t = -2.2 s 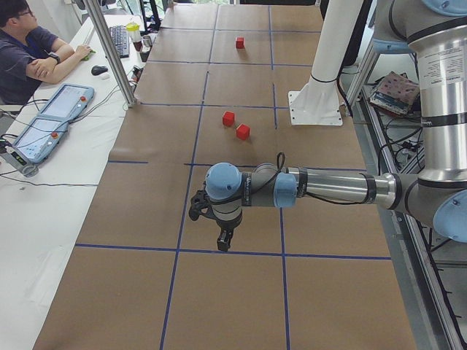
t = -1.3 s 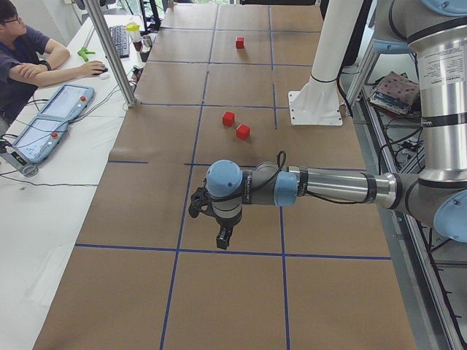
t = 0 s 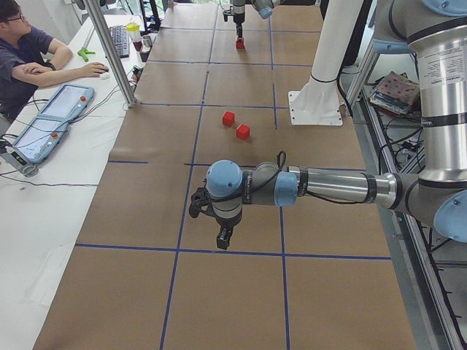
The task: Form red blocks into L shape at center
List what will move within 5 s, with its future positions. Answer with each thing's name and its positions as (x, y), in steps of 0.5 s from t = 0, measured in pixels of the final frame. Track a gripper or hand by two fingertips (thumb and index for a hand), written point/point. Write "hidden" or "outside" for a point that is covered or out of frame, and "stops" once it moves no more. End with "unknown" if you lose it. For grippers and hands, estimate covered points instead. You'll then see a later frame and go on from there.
red block: (240, 43) (240, 43) (240, 43) (239, 49) (234, 68) (230, 87) (231, 97) (236, 103) stops
hand (with wristwatch) on the left: (26, 64)/(23, 70) (26, 64)/(24, 70) (26, 64)/(24, 71) (27, 65)/(25, 72) (30, 66)/(29, 74) (32, 67)/(33, 77) (38, 68)/(38, 76) (47, 69)/(45, 74) (51, 66)/(49, 73) (53, 65)/(52, 72) (53, 65)/(53, 72)
robot's right gripper: (240, 44)/(239, 37) (241, 49)/(239, 42) (240, 49)/(239, 45) (236, 50)/(235, 46) (227, 65)/(227, 61) (225, 91)/(226, 86) (231, 105)/(232, 100) (234, 108)/(235, 102) (235, 108)/(236, 103) (235, 109)/(236, 103) (233, 106)/(235, 97)

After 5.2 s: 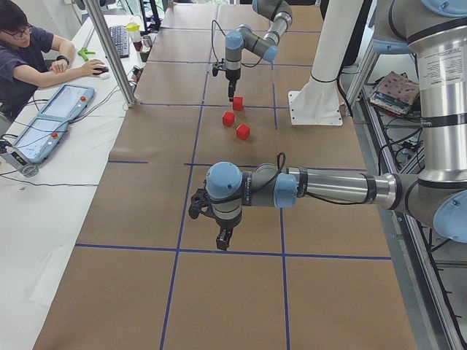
hand (with wristwatch) on the left: (53, 65)/(54, 72) (53, 65)/(54, 72) (53, 64)/(53, 72) (53, 66)/(54, 74) (59, 67)/(62, 74) (64, 67)/(67, 74) (59, 66)/(59, 74) (57, 67)/(58, 74) stops
hand on the right: (98, 63)/(105, 66) (98, 63)/(105, 66) (98, 63)/(105, 66) (97, 63)/(105, 65) (97, 63)/(104, 65) (98, 63)/(104, 65) (97, 62)/(104, 64) (97, 62)/(104, 64) (98, 62)/(104, 64) (87, 54)/(94, 57) (69, 42)/(77, 46)
robot's left gripper: (226, 244)/(234, 219) (215, 236)/(225, 212) (195, 216)/(209, 195) (193, 196)/(207, 177) (194, 160)/(207, 143) (206, 126)/(216, 113) (220, 118)/(227, 105) (225, 121)/(230, 108) (227, 123)/(232, 110) (229, 124)/(232, 113) (226, 124)/(230, 114)
robot's right gripper: (230, 99)/(232, 89) (211, 68)/(214, 60) (206, 36)/(206, 30) (221, 12)/(219, 6) (241, 2)/outside (242, 2)/outside stops

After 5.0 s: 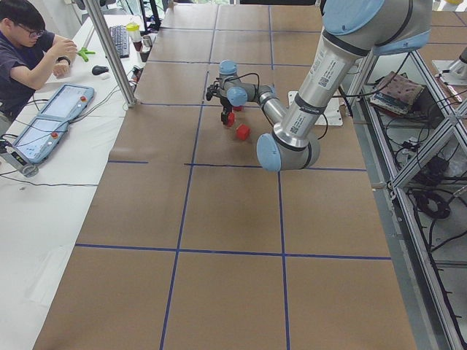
red block: (228, 119) (228, 119) (226, 111) (223, 102) (226, 101) (229, 100) stops
hand (with wristwatch) on the left: (55, 70)/(57, 76) (57, 72)/(60, 77) (58, 71)/(61, 76) (58, 70)/(61, 75) (57, 69)/(60, 75) (57, 69)/(60, 74) (46, 66)/(45, 73) stops
hand on the right: (68, 42)/(76, 46) (68, 58)/(74, 62) (67, 62)/(72, 66) (67, 61)/(72, 64) (68, 61)/(73, 64) (69, 61)/(74, 64) (73, 63)/(79, 66) (81, 61)/(87, 64) stops
robot's left gripper: (226, 124)/(230, 114) (225, 125)/(229, 116) (223, 118)/(226, 111) (221, 107)/(222, 100) (226, 105)/(227, 99) (228, 105)/(228, 99) stops

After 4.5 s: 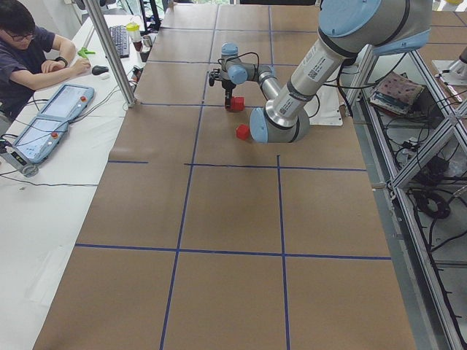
robot's left gripper: (228, 109)/(229, 102) (229, 108)/(230, 102) (229, 108)/(230, 102) (229, 108)/(230, 102) (229, 108)/(230, 102) (230, 108)/(230, 102) (230, 108)/(230, 102) (230, 108)/(230, 102) (230, 108)/(231, 100) (223, 103)/(225, 92) (220, 111)/(224, 99)

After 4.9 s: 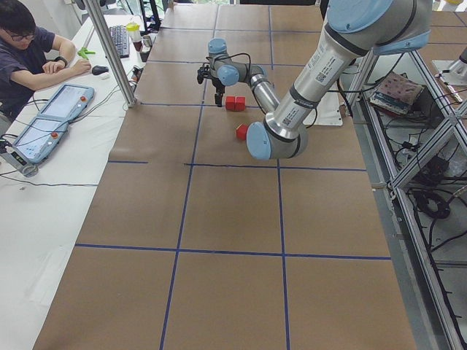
red block: (243, 132) (243, 132) (243, 132) (243, 132) (243, 132) (244, 132) (244, 131) (244, 130) (244, 128) (239, 121) (234, 113)
robot's left gripper: (220, 107)/(223, 94) (224, 122)/(229, 109) (230, 128)/(236, 116) (236, 133)/(242, 121) (240, 134)/(247, 122) (243, 136)/(249, 125) (244, 136)/(249, 127) (244, 136)/(249, 128) (244, 135)/(248, 128) (237, 126)/(239, 119) (234, 121)/(231, 115)

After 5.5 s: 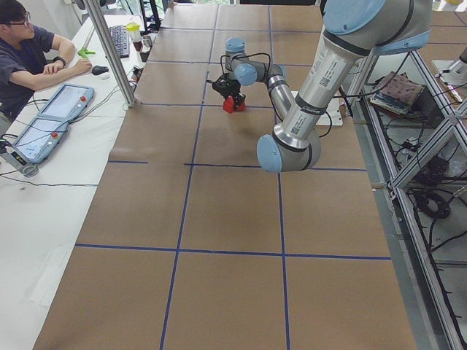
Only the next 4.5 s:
hand (with wristwatch) on the left: (45, 66)/(45, 74) (38, 65)/(36, 72) (30, 64)/(28, 71) (29, 62)/(27, 69) (30, 60)/(30, 68) stops
hand on the right: (85, 59)/(91, 63) (82, 55)/(89, 58) (80, 52)/(87, 53) (80, 49)/(87, 50) (81, 47)/(88, 48) stops
robot's left gripper: (235, 110)/(227, 105) (226, 107)/(216, 105) (223, 108)/(213, 108) (231, 110)/(222, 109) stops

